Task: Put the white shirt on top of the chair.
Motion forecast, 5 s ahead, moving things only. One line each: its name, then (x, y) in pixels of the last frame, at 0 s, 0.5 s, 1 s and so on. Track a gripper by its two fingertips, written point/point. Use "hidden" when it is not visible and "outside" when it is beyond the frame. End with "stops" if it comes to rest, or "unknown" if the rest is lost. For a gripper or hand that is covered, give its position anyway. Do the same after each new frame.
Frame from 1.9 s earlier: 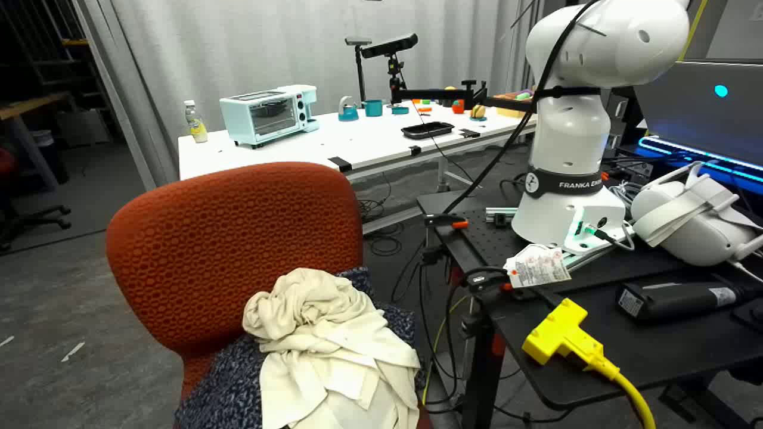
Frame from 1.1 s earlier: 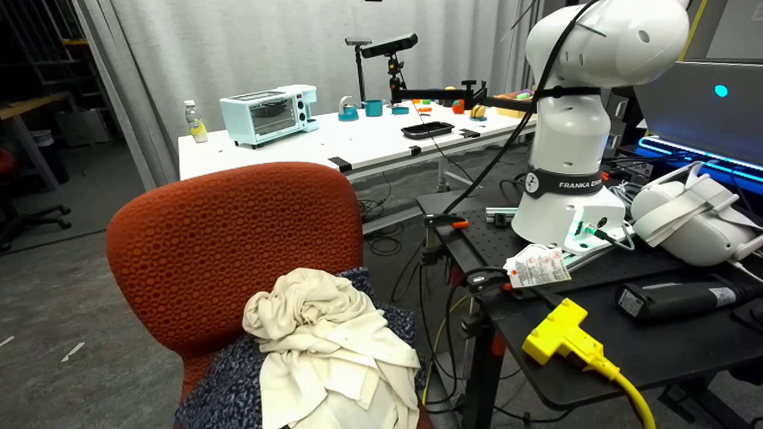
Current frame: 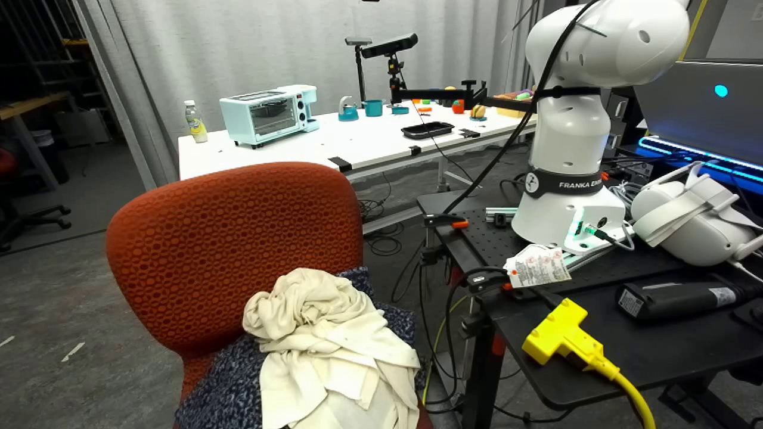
gripper: outside/(369, 0) outside/(369, 1) outside/(372, 3) (320, 11)/(317, 18) (289, 31)/(276, 44) (309, 74)/(297, 93) (331, 126)/(325, 152) (327, 133)/(321, 159) (294, 187)/(281, 216) (300, 231)/(290, 262) (303, 257)/(295, 290)

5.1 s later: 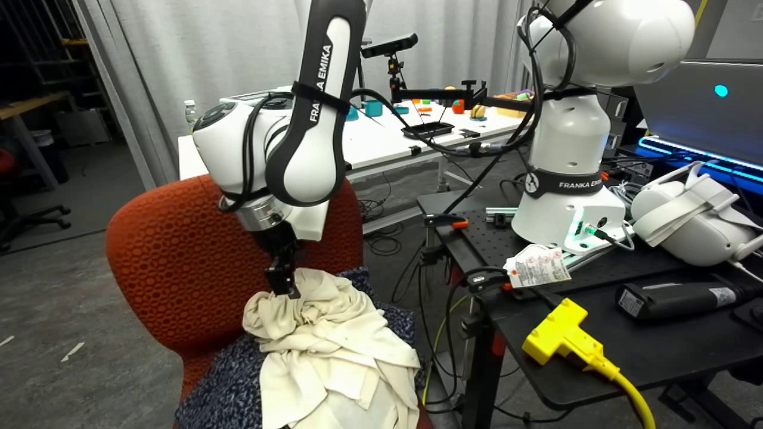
white shirt: (334, 354) (334, 355) (334, 357) (331, 357) (315, 342) (279, 312) (254, 299) (250, 299) (245, 264) (242, 142) (223, 118)
gripper: (304, 262)/(296, 295) (314, 276)/(309, 310) (321, 296)/(318, 315) (307, 302)/(306, 307) (274, 266)/(272, 271) (232, 203)/(228, 208) (200, 188)/(195, 192) (195, 191)/(190, 196) (208, 152)/(204, 156) (215, 34)/(212, 36) outside

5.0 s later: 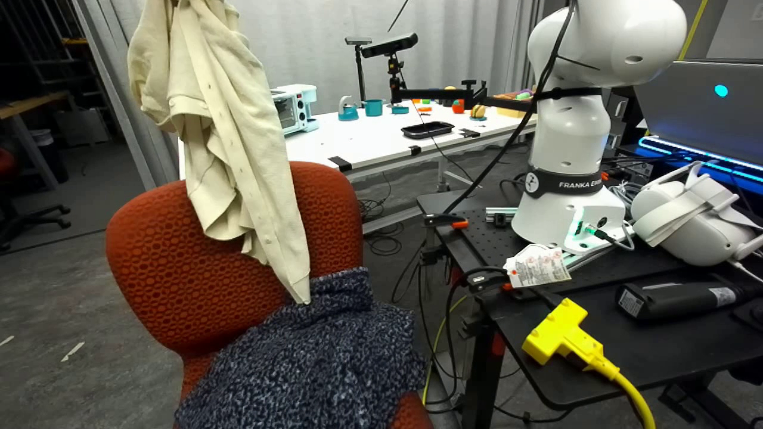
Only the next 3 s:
white shirt: (223, 118) (241, 171) (261, 214) stops

